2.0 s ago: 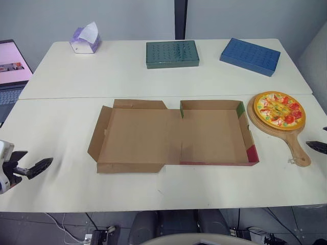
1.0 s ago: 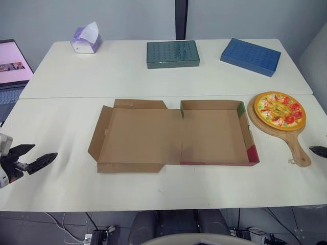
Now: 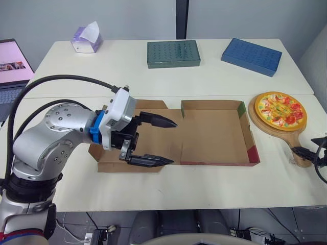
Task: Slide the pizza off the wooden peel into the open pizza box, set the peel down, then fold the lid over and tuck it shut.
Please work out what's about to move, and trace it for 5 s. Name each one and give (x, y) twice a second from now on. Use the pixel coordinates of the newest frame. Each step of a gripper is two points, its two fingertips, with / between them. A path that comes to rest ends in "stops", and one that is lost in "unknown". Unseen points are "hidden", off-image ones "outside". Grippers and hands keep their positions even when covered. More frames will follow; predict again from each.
toy pizza: (280, 110) (279, 110) (280, 106) (287, 97) (282, 77) (243, 95) (236, 103) (225, 117) (214, 132) (209, 138) (209, 138)
wooden pizza peel: (279, 120) (278, 120) (279, 117) (284, 109) (282, 89) (247, 104) (242, 109) (251, 96) (261, 84) (279, 75) (291, 92)
left gripper: (177, 126)/(174, 162) (180, 128)/(177, 163) (178, 124)/(177, 159) (172, 119)/(173, 151) (159, 115)/(163, 145) (157, 118)/(161, 147) (158, 120)/(162, 150) (161, 122)/(164, 152) (164, 124)/(166, 154) (170, 122)/(171, 154) (178, 118)/(180, 151)
right gripper: (291, 149)/(311, 140) (285, 144)/(294, 146) (284, 138)/(289, 140) (292, 132)/(296, 134) (299, 117)/(309, 110) (278, 122)/(285, 111) (276, 121)/(282, 109) (287, 111)/(293, 98) (298, 100)/(305, 86) (310, 101)/(319, 85) (308, 124)/(315, 116)

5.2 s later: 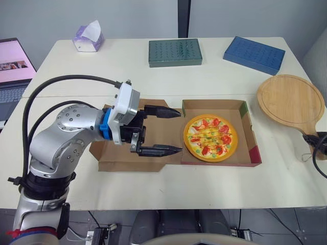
wooden pizza peel: (293, 106) (286, 120) (285, 120) (287, 121) (288, 122) (291, 123) (294, 125) (291, 124) (287, 121) stops
cardboard pizza box: (173, 135) (173, 135) (173, 135) (175, 135) (176, 135) (178, 135) (179, 134) (175, 128) stops
left gripper: (182, 115)/(183, 150) (189, 111)/(190, 148) (160, 116)/(168, 142) (127, 146)/(129, 160) (117, 157)/(117, 172) (123, 158)/(124, 167) (124, 158)/(124, 161) (112, 146)/(112, 149) (97, 137)/(97, 141) (104, 141)/(105, 151) (115, 145)/(116, 159)
right gripper: (302, 136)/(308, 135) (291, 151)/(296, 153) (273, 127)/(285, 113) (230, 123)/(235, 95) (215, 131)/(213, 101) (218, 133)/(214, 103) (218, 132)/(215, 102) (218, 120)/(220, 96) (223, 101)/(225, 94) (215, 113)/(214, 97) (205, 129)/(203, 99)

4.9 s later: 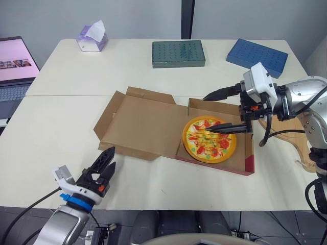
toy pizza: (209, 139) (209, 139) (209, 138) (203, 139) (198, 138) (192, 138) (179, 141) (167, 146) stops
cardboard pizza box: (175, 131) (175, 131) (174, 129) (167, 119) (163, 111) (164, 108) (168, 109) (165, 113) (166, 114) (166, 111) (168, 107)
left gripper: (114, 146)/(115, 162) (117, 140)/(117, 150) (122, 144)/(122, 147) (116, 130)/(116, 133) (112, 119)/(113, 122) (115, 109)/(115, 112) (122, 95)/(121, 98) (122, 87)/(121, 89) (124, 86)/(123, 88) (124, 82)/(123, 84) (123, 77)/(126, 80)
right gripper: (205, 129)/(203, 100) (205, 129)/(203, 99) (207, 129)/(205, 100) (211, 120)/(214, 92) (219, 107)/(224, 87) (227, 108)/(230, 100) (224, 132)/(226, 130) (213, 140)/(215, 135) (207, 100)/(218, 85) (205, 77)/(213, 70) (210, 72)/(213, 70)

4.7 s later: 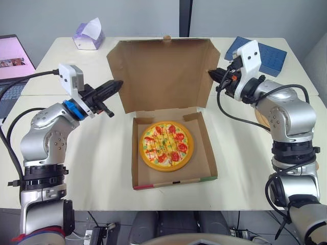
toy pizza: (167, 146) (168, 144) (170, 142) (170, 142) (172, 142) stops
cardboard pizza box: (166, 109) (170, 105) (173, 103) (173, 103) (176, 105) (179, 115) (179, 115) (179, 120) (180, 132) (181, 138) (183, 142)
left gripper: (123, 81)/(123, 83) (123, 74)/(128, 78) (123, 69)/(131, 75) (127, 67)/(131, 69) (135, 70)/(138, 72) (139, 83)/(141, 84) (139, 85)/(141, 87) (138, 94)/(140, 95) (135, 111)/(137, 113) (129, 122)/(136, 126) (121, 128)/(136, 135)
right gripper: (208, 72)/(211, 70) (212, 71)/(214, 70) (215, 71)/(217, 69) (215, 71)/(217, 70) (214, 73)/(217, 71) (210, 83)/(213, 81) (217, 87)/(220, 86) (220, 95)/(223, 93) (221, 109)/(223, 107) (219, 125)/(227, 117) (214, 140)/(231, 125)

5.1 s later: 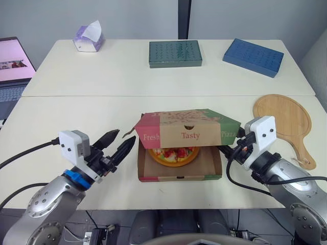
cardboard pizza box: (183, 143) (187, 145) (187, 146) (188, 144) (182, 128) (179, 121) (179, 118) (181, 117) (184, 121) (185, 135) (187, 142)
left gripper: (120, 130)/(136, 136) (112, 131)/(134, 147) (133, 128)/(143, 140) (141, 120)/(144, 124) (137, 107)/(140, 109) (135, 100)/(137, 102) (135, 97)/(137, 99) (140, 98)/(142, 100) (142, 105)/(144, 106) (140, 118)/(142, 120) (139, 122)/(142, 124)
right gripper: (214, 143)/(232, 126) (205, 145)/(229, 126) (206, 148)/(230, 129) (202, 142)/(227, 125) (211, 129)/(231, 112) (207, 112)/(228, 100) (214, 98)/(221, 96) (217, 95)/(220, 95) (217, 98)/(221, 97) (217, 113)/(220, 112) (218, 124)/(221, 122)

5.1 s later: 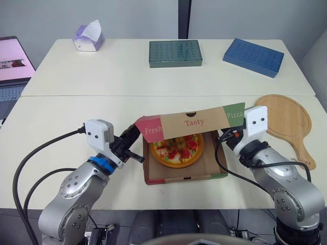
cardboard pizza box: (187, 143) (184, 129) (186, 134) (187, 140) (187, 141) (187, 139) (187, 129) (186, 126) (185, 127) (184, 128) (184, 143)
left gripper: (139, 122)/(142, 125) (142, 104)/(145, 106) (144, 114)/(146, 116) (143, 121)/(145, 123) (142, 121)/(144, 123) (140, 128)/(145, 132) (136, 136)/(148, 146) (139, 128)/(150, 138) (146, 110)/(152, 117) (153, 92)/(154, 96) (165, 106)/(165, 108)
right gripper: (218, 125)/(221, 123) (214, 108)/(217, 107) (216, 110)/(219, 109) (218, 120)/(221, 119) (217, 121)/(220, 120) (215, 130)/(222, 125) (209, 139)/(224, 129) (209, 143)/(227, 130) (213, 145)/(231, 131) (218, 146)/(235, 131) (225, 144)/(242, 130)

